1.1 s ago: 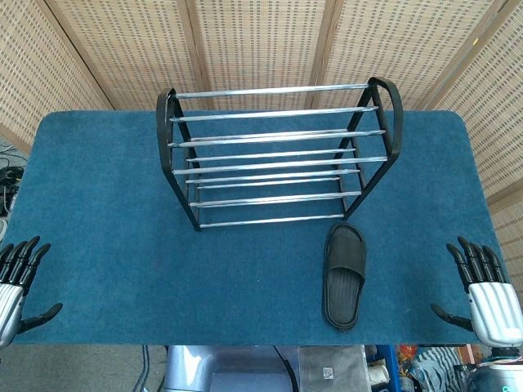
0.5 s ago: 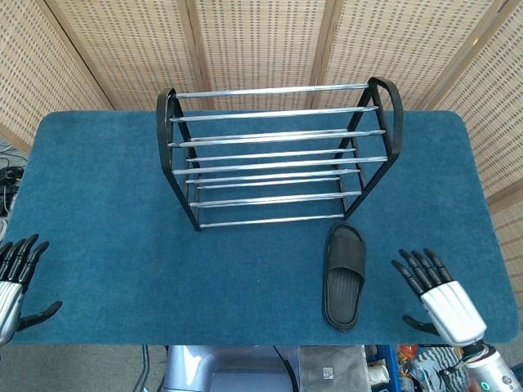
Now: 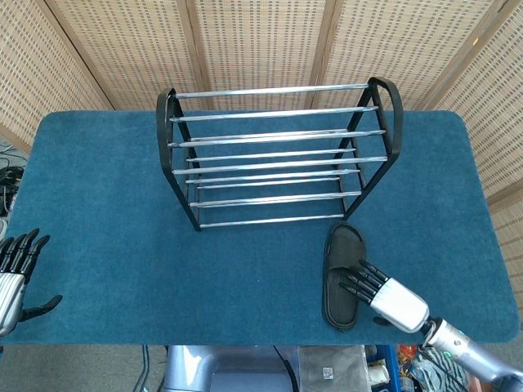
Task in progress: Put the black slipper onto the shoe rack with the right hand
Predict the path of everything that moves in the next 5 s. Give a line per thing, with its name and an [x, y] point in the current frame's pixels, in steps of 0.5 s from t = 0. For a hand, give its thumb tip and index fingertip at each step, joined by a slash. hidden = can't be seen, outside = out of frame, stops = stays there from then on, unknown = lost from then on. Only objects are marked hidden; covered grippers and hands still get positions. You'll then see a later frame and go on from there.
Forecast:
black slipper: [344, 276] [343, 276] [342, 275] [343, 277] [346, 278] [348, 277] [340, 260] [329, 215] [322, 172] [316, 152] [308, 162]
left robot hand: [61, 296]/[49, 236] [61, 295]/[49, 234] [61, 294]/[49, 233] [61, 293]/[48, 232] [62, 293]/[49, 233] [62, 294]/[50, 234] [63, 293]/[50, 233] [62, 291]/[50, 231] [62, 288]/[51, 228] stops
right robot hand: [374, 319]/[340, 284] [348, 319]/[312, 293] [339, 316]/[305, 297] [334, 316]/[307, 303] [335, 320]/[317, 312] [339, 329]/[322, 325] [333, 318]/[315, 318] [319, 273]/[301, 272] [308, 228]/[291, 228] [295, 211]/[271, 201] [297, 221]/[271, 212]

